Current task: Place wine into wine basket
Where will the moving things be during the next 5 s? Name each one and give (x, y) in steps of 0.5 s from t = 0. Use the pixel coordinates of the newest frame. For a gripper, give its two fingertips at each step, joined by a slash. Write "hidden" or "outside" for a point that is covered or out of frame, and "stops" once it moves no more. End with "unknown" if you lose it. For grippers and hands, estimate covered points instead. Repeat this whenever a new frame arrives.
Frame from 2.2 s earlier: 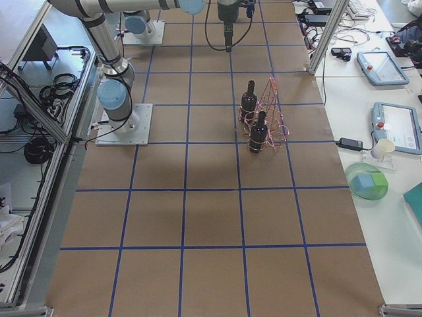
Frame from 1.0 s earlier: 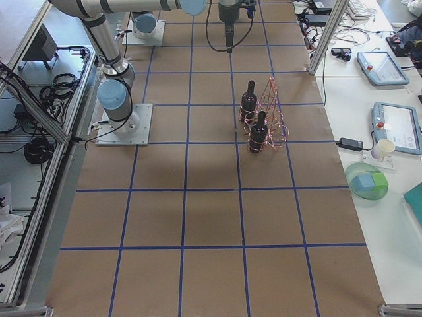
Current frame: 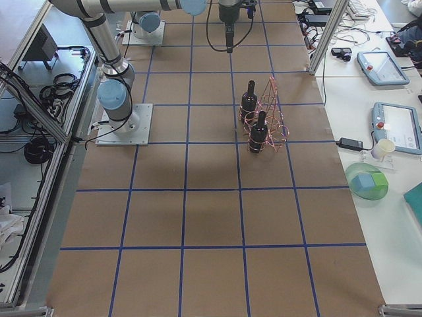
dark wine bottle: hidden hidden hidden hidden hidden hidden hidden (222, 15) (215, 26) (204, 45) (202, 49)
robot's left gripper: outside outside outside outside outside outside outside outside (213, 5)/(213, 8) (203, 23)/(203, 26) (202, 29)/(202, 32)

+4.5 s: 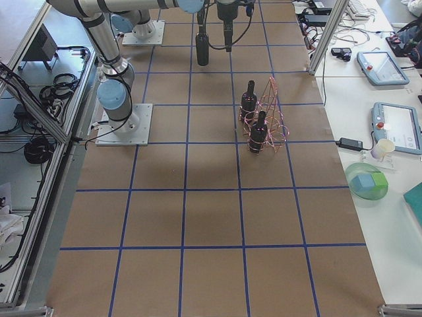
robot's left gripper: (203, 25)/(203, 28) (202, 30)/(202, 33) (202, 31)/(202, 34) (202, 32)/(201, 35) (201, 32)/(200, 35) (201, 32)/(200, 36) (201, 32)/(200, 36) (207, 24)/(206, 31) outside/(219, 3) outside outside
robot's right gripper: (229, 38)/(229, 51) (230, 38)/(230, 51) (230, 38)/(230, 51) (230, 38)/(230, 51) (230, 38)/(230, 51) (230, 39)/(230, 52) (230, 38)/(229, 52) (230, 39)/(230, 53) (229, 39)/(229, 52) (222, 30)/(224, 42) (211, 19)/(212, 30)

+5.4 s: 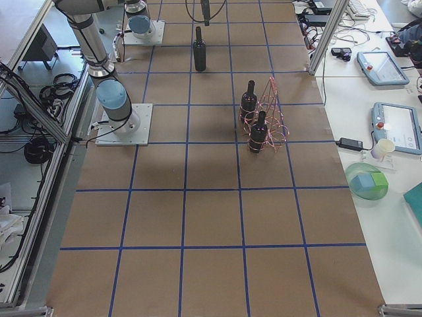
robot's right gripper: (205, 14)/(207, 24) (202, 14)/(204, 24) (201, 20)/(203, 29) (202, 26)/(203, 35) (202, 28)/(203, 36) (201, 30)/(202, 37) (201, 33)/(203, 39) (202, 34)/(203, 36) (203, 33)/(203, 33) (202, 29)/(203, 37) (199, 31)/(200, 39)

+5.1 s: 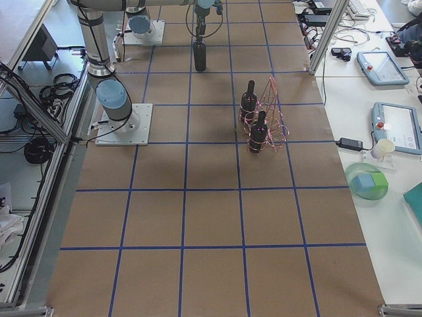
dark wine bottle: (200, 53) (200, 52) (205, 48) (208, 56) (212, 67) (219, 77) (229, 85) (240, 94) (246, 98) (251, 101) (253, 103)
robot's right gripper: (199, 31)/(200, 39) (199, 32)/(200, 36) (204, 28)/(205, 32) (209, 29)/(211, 33) (213, 42)/(216, 47) (211, 56)/(214, 61) (224, 68)/(229, 72) (236, 72)/(241, 76) (244, 76)/(249, 80) (249, 80)/(254, 84) (251, 82)/(257, 86)

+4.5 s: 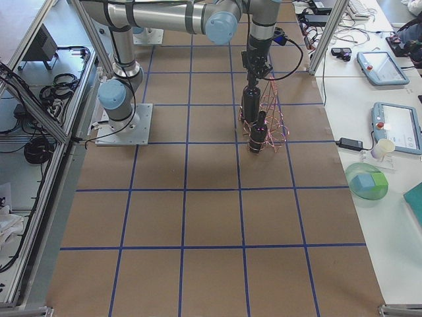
dark wine bottle: (251, 101) (253, 103) (253, 105) (253, 107) (254, 108) (255, 109) (255, 111) (255, 114) (253, 119) stops
robot's right gripper: (249, 80)/(254, 84) (252, 82)/(257, 86) (253, 85)/(259, 89) (252, 89)/(257, 93) (252, 91)/(257, 95) (253, 92)/(259, 97) (255, 94)/(260, 99) (254, 95)/(261, 100) (250, 84)/(263, 95) (240, 62)/(250, 75) (229, 39)/(229, 54)

